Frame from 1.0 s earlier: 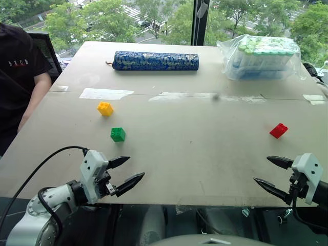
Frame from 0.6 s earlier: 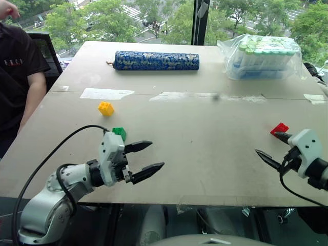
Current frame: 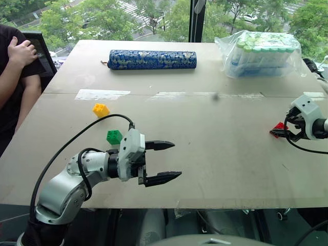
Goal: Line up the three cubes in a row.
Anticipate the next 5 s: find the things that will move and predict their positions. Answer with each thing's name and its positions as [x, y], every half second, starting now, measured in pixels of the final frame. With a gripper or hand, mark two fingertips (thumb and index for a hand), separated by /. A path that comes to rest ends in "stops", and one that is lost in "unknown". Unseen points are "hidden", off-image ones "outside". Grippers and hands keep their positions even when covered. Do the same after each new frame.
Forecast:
red toy brick: [279, 131] [260, 123] [216, 129] [217, 128] [217, 128] [219, 127] [218, 127] [222, 127] [220, 127] stops
green toy brick: [114, 137] [112, 138] [115, 136] [113, 137] [113, 137] [115, 135] [115, 135] [133, 126] [181, 129] [185, 126] [187, 125]
yellow toy brick: [101, 111] [99, 111] [102, 110] [100, 111] [100, 111] [102, 109] [102, 109] [108, 106] [104, 107] stops
left gripper: [175, 145]/[182, 173] [171, 142]/[180, 169] [165, 147]/[173, 173] [160, 148]/[170, 173] [159, 149]/[170, 175] [98, 128]/[122, 131] [102, 129]/[129, 129] [134, 120]/[146, 124] [189, 127]/[189, 135] [189, 119]/[190, 130] [187, 112]/[188, 125]
right gripper: [278, 123]/[270, 132] [258, 120]/[255, 129] [215, 126]/[215, 135] [216, 125]/[216, 134] [216, 118]/[216, 141] [209, 112]/[208, 142] [214, 114]/[211, 147] [226, 116]/[218, 147] [251, 131]/[237, 157] [255, 133]/[239, 158] [256, 132]/[240, 157]
person's hand: [15, 37]/[30, 42] [5, 46]/[9, 42] [28, 44]/[30, 40] [26, 47]/[27, 43] [26, 48]/[28, 44] [31, 46]/[32, 41] [30, 47]/[32, 43] [39, 44]/[42, 39] [34, 45]/[35, 40] stops

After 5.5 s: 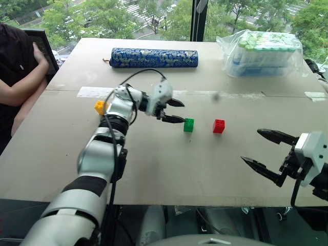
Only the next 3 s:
yellow toy brick: [102, 108] [108, 106] [106, 106] [122, 98] [160, 119] [162, 122] [163, 122]
left gripper: [184, 106]/[186, 120] [99, 95]/[116, 99] [106, 101]/[118, 104] [123, 94]/[131, 99] [165, 114]/[166, 125] [166, 117]/[167, 129] [167, 116]/[169, 128]
right gripper: [257, 131]/[241, 156] [240, 98]/[233, 129] [234, 106]/[228, 135] [238, 108]/[231, 138] [239, 109]/[231, 138] [240, 113]/[232, 142] [244, 114]/[235, 143]
person's hand: [32, 47]/[34, 43] [40, 44]/[42, 39] stops

